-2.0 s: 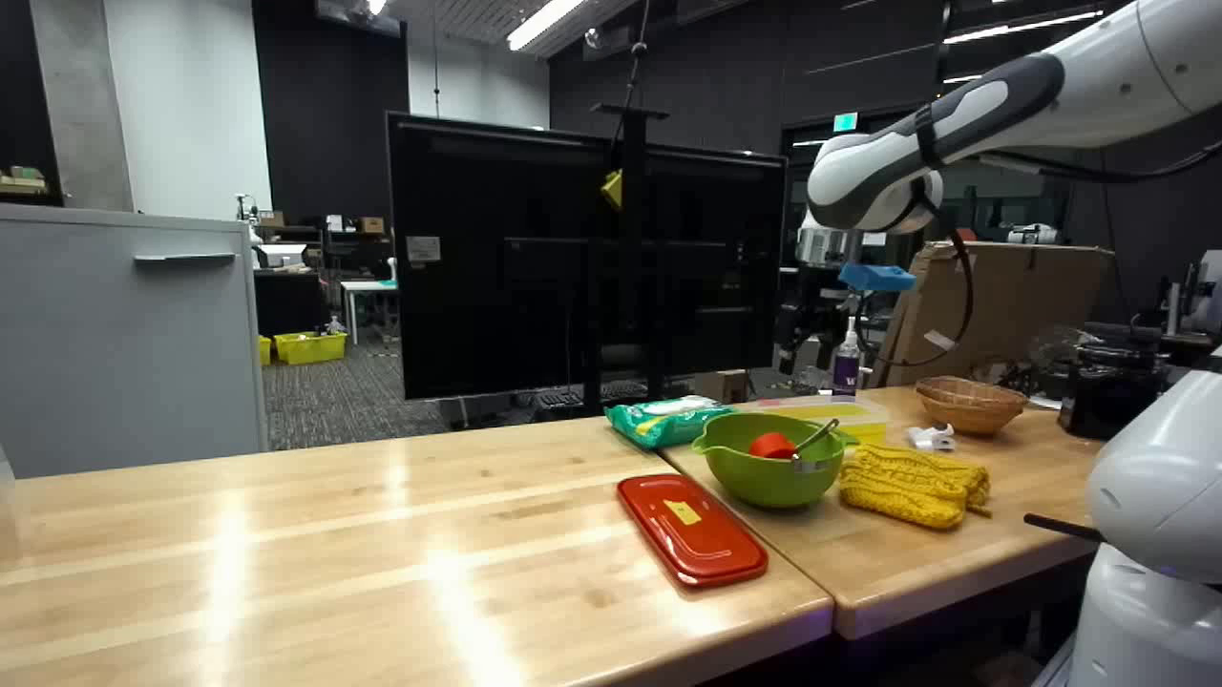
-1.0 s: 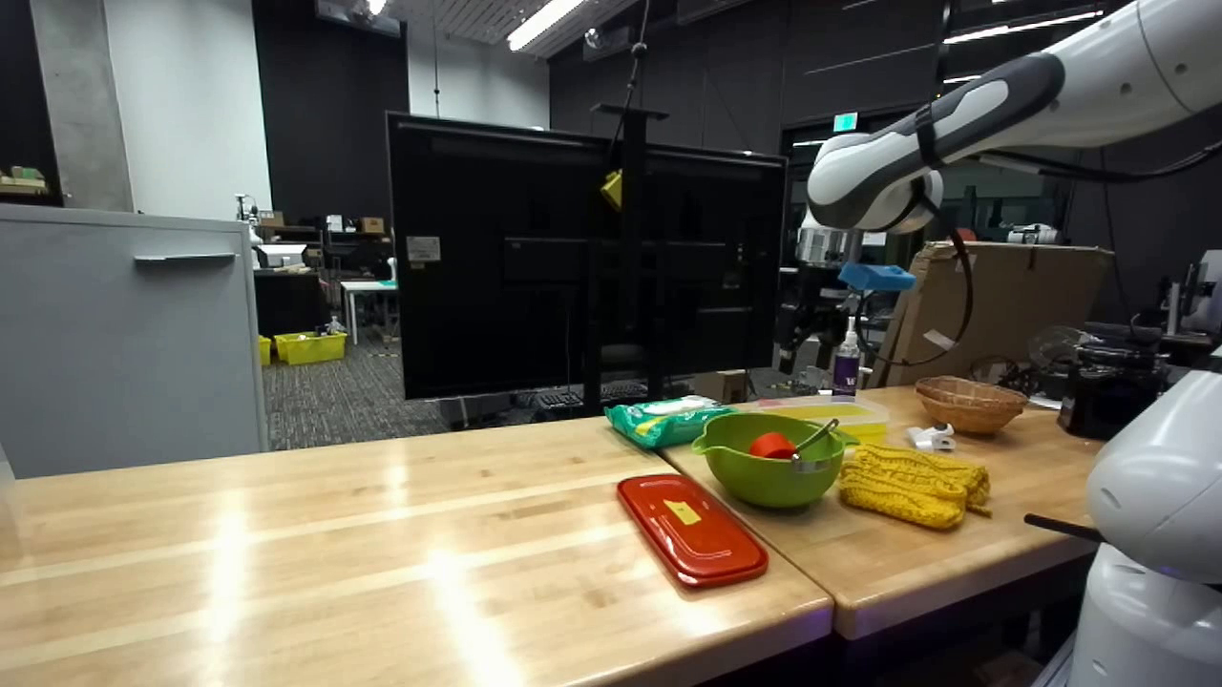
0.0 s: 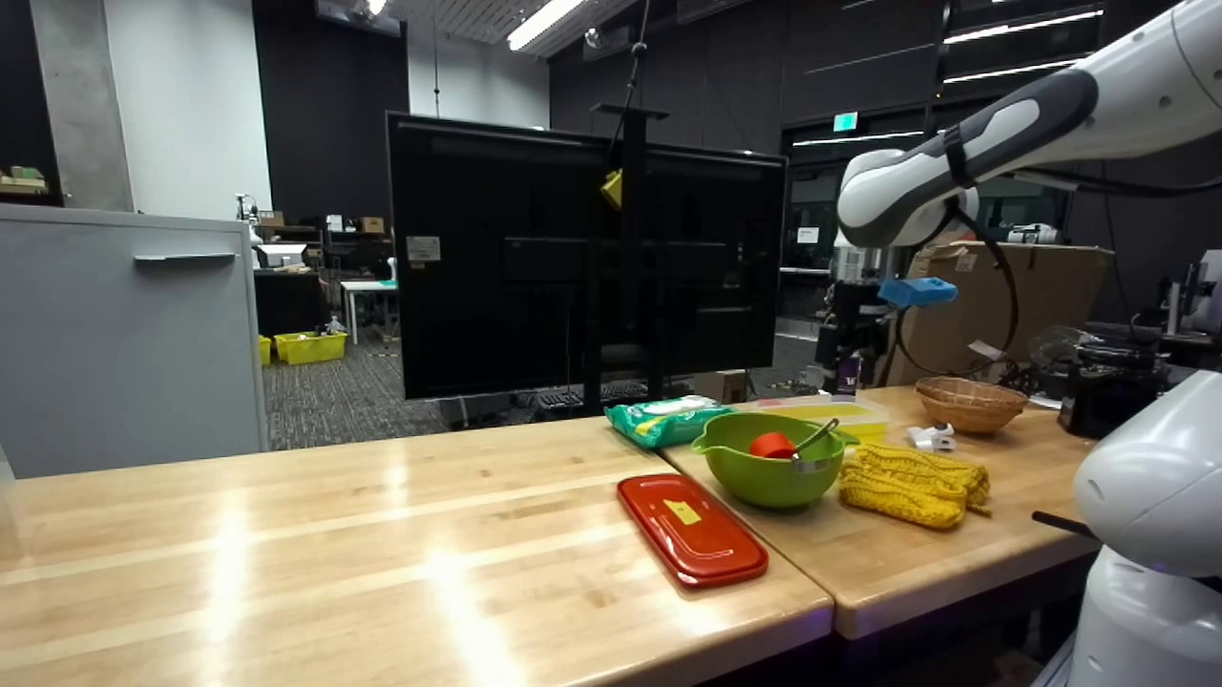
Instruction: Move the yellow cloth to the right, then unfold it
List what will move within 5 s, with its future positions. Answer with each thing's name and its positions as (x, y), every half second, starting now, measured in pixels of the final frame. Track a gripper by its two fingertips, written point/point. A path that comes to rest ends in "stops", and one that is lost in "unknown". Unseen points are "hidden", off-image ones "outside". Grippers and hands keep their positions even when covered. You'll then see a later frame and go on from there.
gripper: (863, 383)/(831, 391) (943, 404)/(905, 410) (954, 407)/(916, 413) (954, 407)/(916, 413) (954, 408)/(916, 414) (955, 417)/(918, 422) (957, 436)/(921, 443) (957, 436)/(921, 443) (956, 443)/(922, 450) (951, 458)/(923, 466) (948, 466)/(922, 475)

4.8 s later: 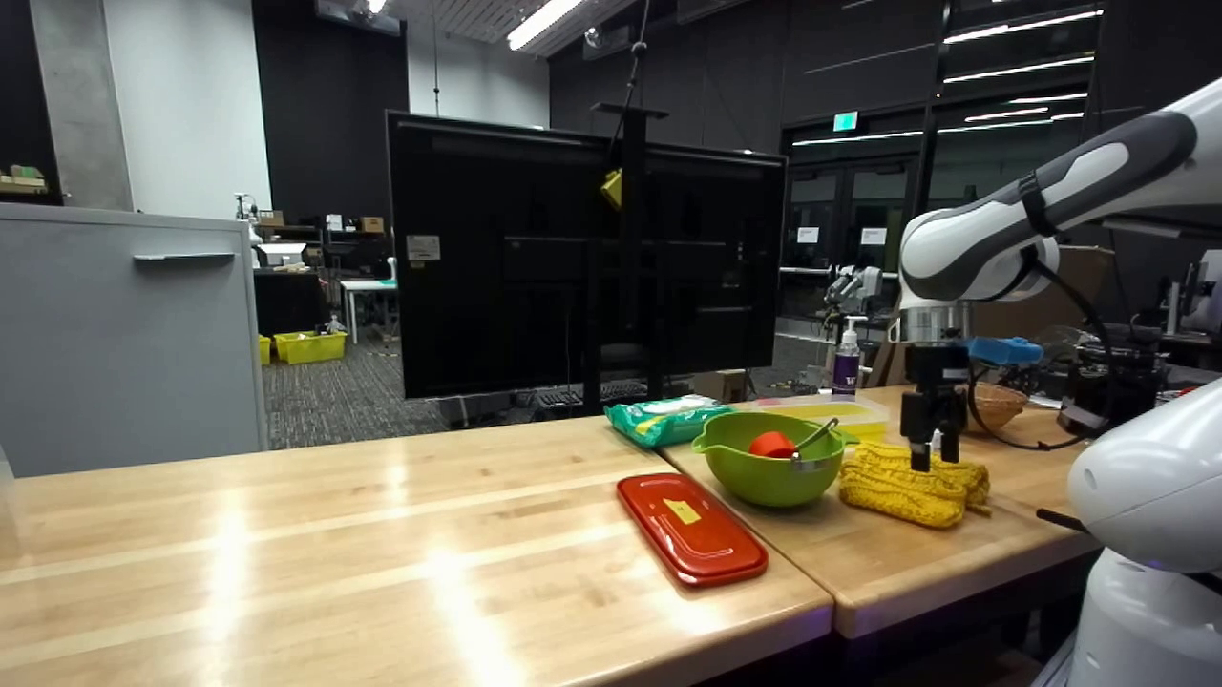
yellow knitted cloth: (915, 485) (915, 485) (913, 485) (912, 486) (911, 487) (922, 468) (932, 449) (949, 438) (976, 440) (991, 483) (993, 494)
gripper: (949, 462)/(923, 470) (947, 477)/(923, 486) (948, 487)/(924, 497) (940, 495)/(929, 500) (935, 492)/(933, 493) (954, 466)/(952, 467) (963, 428)/(961, 429) (971, 403)/(970, 404) (1003, 406)/(1002, 407) (1014, 426)/(1001, 432) (1006, 448)/(984, 455)

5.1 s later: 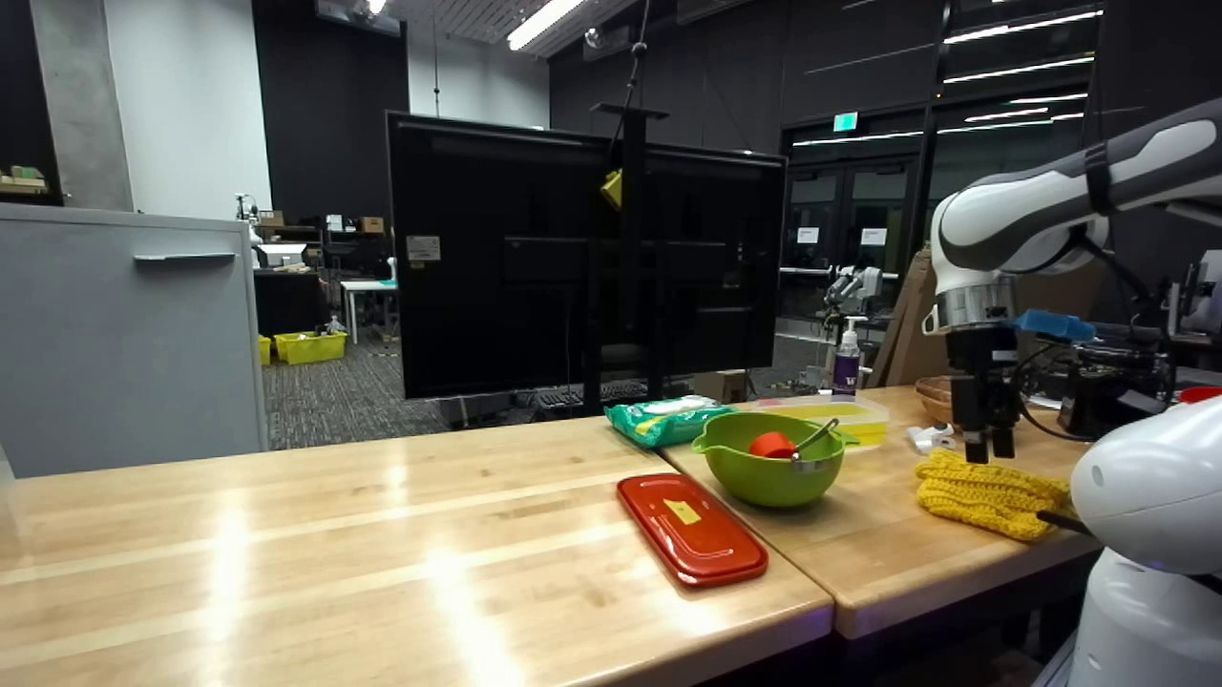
yellow knitted cloth: (993, 494) (993, 494) (993, 495) (993, 497) (993, 500) (992, 503) (988, 504) (985, 503) (979, 495) (959, 485) (939, 465)
gripper: (1004, 457)/(980, 462) (1002, 470)/(979, 472) (997, 482)/(973, 482) (990, 491)/(967, 492) (978, 513)/(957, 513) (970, 521)/(963, 522) (963, 520)/(963, 520) (957, 512)/(956, 512) (946, 484)/(945, 485) (929, 448)/(929, 448) (919, 405)/(919, 405)

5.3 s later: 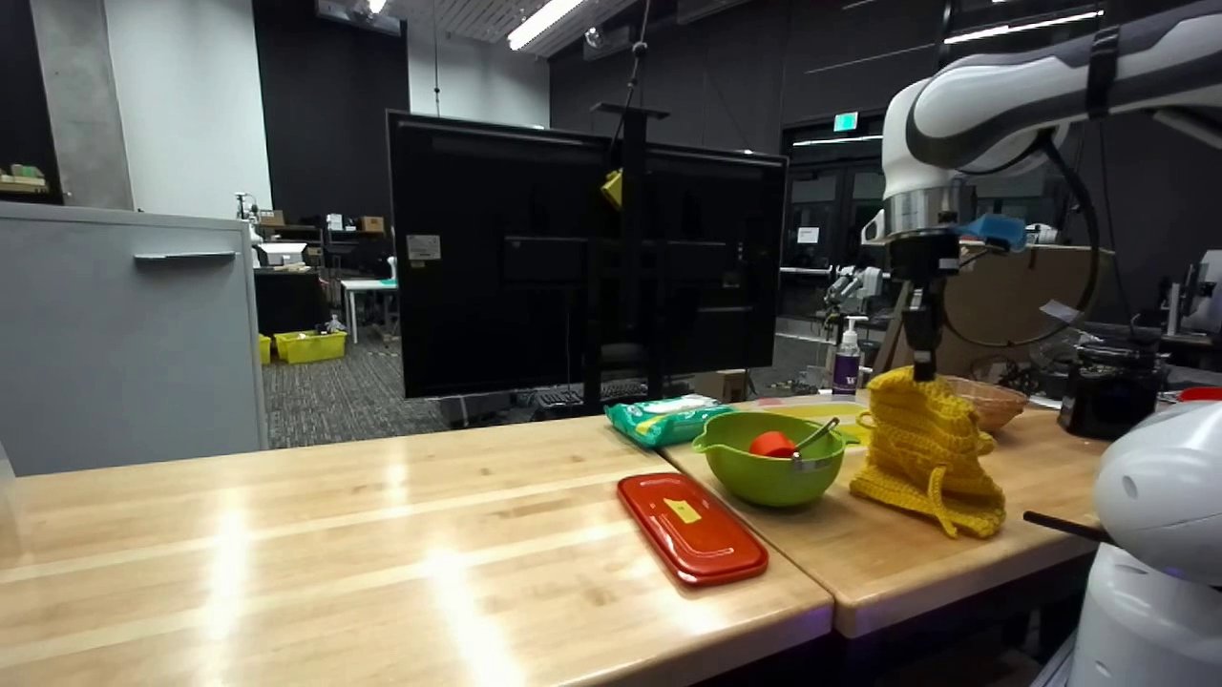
yellow knitted cloth: (928, 454) (952, 456) (975, 457) (993, 461) (999, 469) (1005, 477) (1008, 483) stops
gripper: (925, 380)/(925, 380) (965, 360)/(965, 360) (1023, 369)/(1022, 369) (1040, 390)/(1040, 390) (1041, 419)/(1040, 419) (1075, 429)/(1075, 429) (1101, 436)/(1084, 435) (1095, 429)/(1053, 429) (1078, 452)/(1031, 451) (1073, 482)/(1027, 481) (1049, 494)/(1006, 494)

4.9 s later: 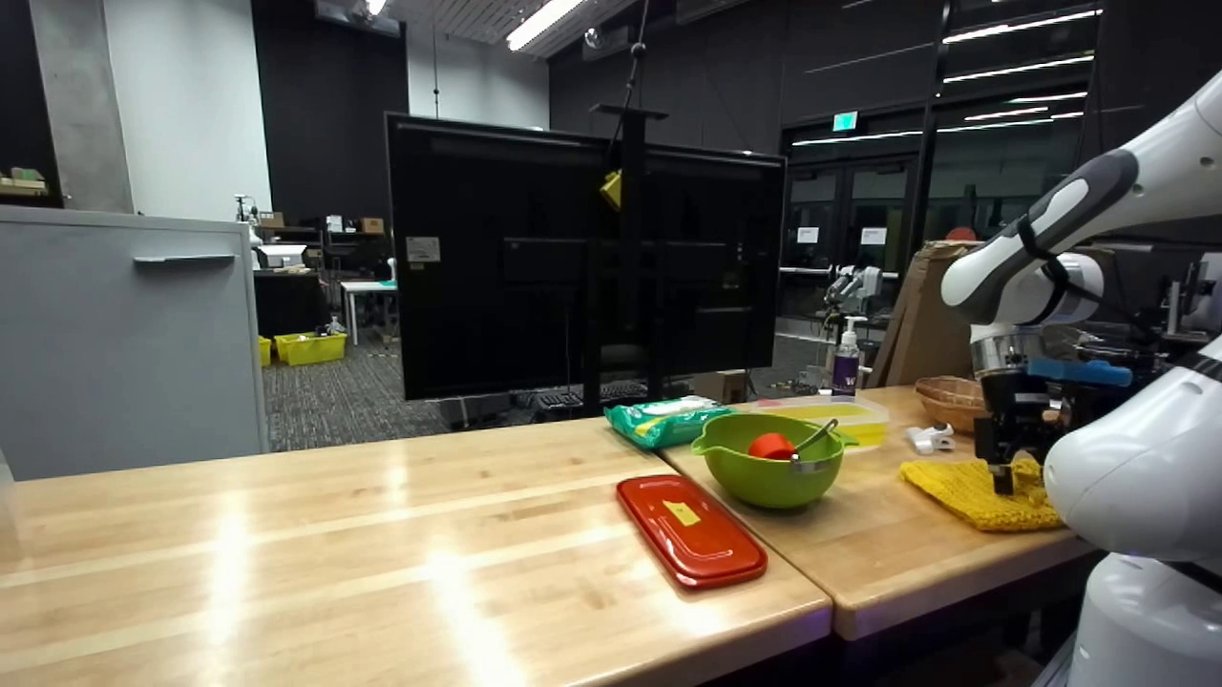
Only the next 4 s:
yellow knitted cloth: (1006, 490) (978, 489) (957, 487) stops
gripper: (1054, 493)/(1010, 493) (1016, 493)/(977, 495) (988, 487)/(953, 492) (970, 467)/(939, 474) (955, 441)/(927, 452) (938, 422)/(912, 437) (908, 412)/(882, 428) (871, 412)/(841, 425) (838, 399)/(807, 414)

